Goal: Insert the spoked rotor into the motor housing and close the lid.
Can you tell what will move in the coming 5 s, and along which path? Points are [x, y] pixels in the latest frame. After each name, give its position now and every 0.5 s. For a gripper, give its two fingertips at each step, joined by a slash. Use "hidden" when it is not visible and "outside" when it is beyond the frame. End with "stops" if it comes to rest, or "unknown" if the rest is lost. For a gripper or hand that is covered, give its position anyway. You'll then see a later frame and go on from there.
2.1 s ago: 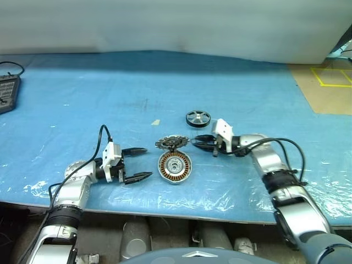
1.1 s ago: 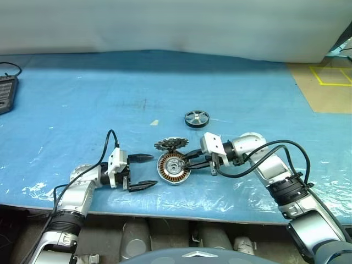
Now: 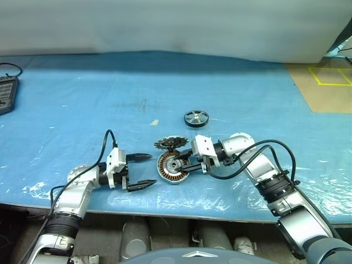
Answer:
right gripper: [173, 158]/[175, 170] [169, 151]/[173, 178] [171, 156]/[173, 165] [171, 159]/[173, 160] [172, 162]/[173, 164] [172, 161]/[174, 164] stops

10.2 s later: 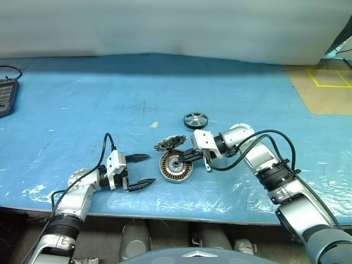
right gripper: [178, 158]/[179, 162] [175, 162]/[177, 165] [176, 163]/[178, 167] [177, 162]/[178, 165] [174, 161]/[175, 164] [173, 163]/[174, 165] [173, 159]/[175, 161] [172, 162]/[174, 164] [173, 164]/[174, 166] [185, 152]/[186, 154] [198, 123]/[197, 130]

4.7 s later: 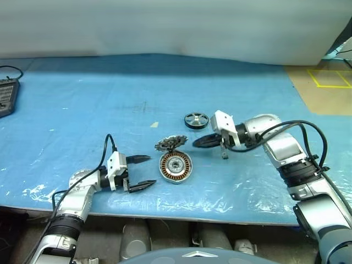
spoked rotor: [196, 119] [196, 119] [197, 121] [197, 122] [197, 122] [198, 122] [202, 121] [208, 122] [221, 140] [197, 154] [187, 157]
right gripper: [193, 144]/[194, 146] [202, 110]/[199, 119] [198, 114]/[197, 123] [200, 116]/[198, 125] [201, 117]/[198, 125] [201, 117]/[199, 125] [206, 116]/[203, 124] [212, 115]/[211, 125] [222, 133]/[225, 143] [199, 146]/[203, 158] [188, 149]/[192, 161]

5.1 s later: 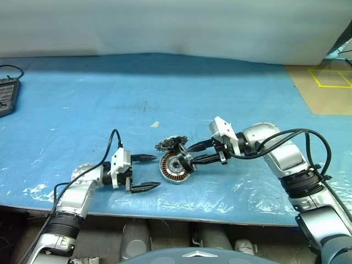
spoked rotor: [185, 158] [183, 157] [180, 160] [172, 164] [172, 164] [172, 164] [173, 164] [173, 163] [174, 160] stops
right gripper: [186, 150]/[190, 162] [185, 149]/[189, 161] [185, 148]/[188, 164] [184, 146]/[189, 165] [179, 150]/[183, 163] [168, 155]/[171, 170] [168, 157]/[171, 169] [167, 157]/[171, 163] [169, 154]/[172, 160] stops

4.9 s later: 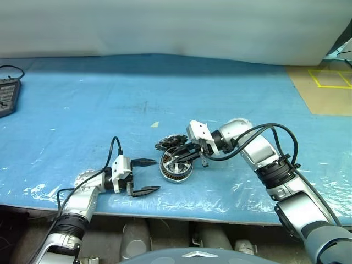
round silver motor lid: [171, 142] [171, 142] [171, 142] [171, 141] [171, 142] [170, 143] [172, 145] [174, 159] [174, 165] stops
left gripper: [157, 162]/[161, 187] [157, 162]/[161, 187] [157, 162]/[161, 186] [157, 161]/[161, 186] [156, 161]/[159, 185] [154, 160]/[158, 184] [152, 159]/[157, 183] stops
right gripper: [171, 155]/[174, 162] [171, 156]/[174, 163] [167, 153]/[173, 168] [173, 151]/[180, 170] [190, 155]/[193, 163] [190, 127]/[192, 129] [172, 134]/[172, 136] [176, 153]/[177, 156] [180, 157]/[181, 159] [185, 145]/[186, 148] [190, 134]/[191, 136]

